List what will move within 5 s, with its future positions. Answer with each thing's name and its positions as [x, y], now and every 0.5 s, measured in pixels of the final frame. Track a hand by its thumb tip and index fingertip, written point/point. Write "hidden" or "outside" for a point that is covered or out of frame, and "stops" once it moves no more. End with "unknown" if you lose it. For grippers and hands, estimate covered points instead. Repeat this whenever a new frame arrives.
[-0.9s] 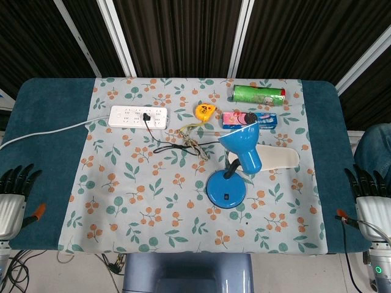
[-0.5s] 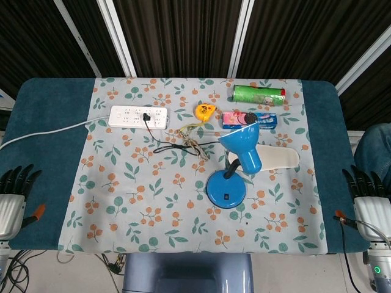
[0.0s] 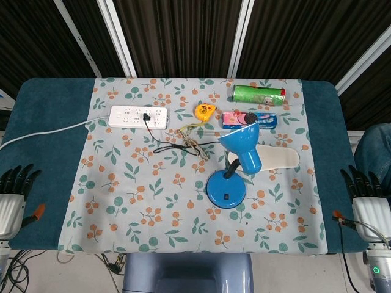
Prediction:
right robot hand: [334, 211]/[340, 169] [330, 214]/[335, 172] [299, 210]/[293, 179] [265, 211]/[250, 188] [247, 214]/[232, 195] [242, 214]/[225, 196] [241, 214]/[224, 196] [241, 211]/[225, 192] [259, 207]/[246, 183] [296, 211]/[291, 175] [316, 215]/[316, 175]

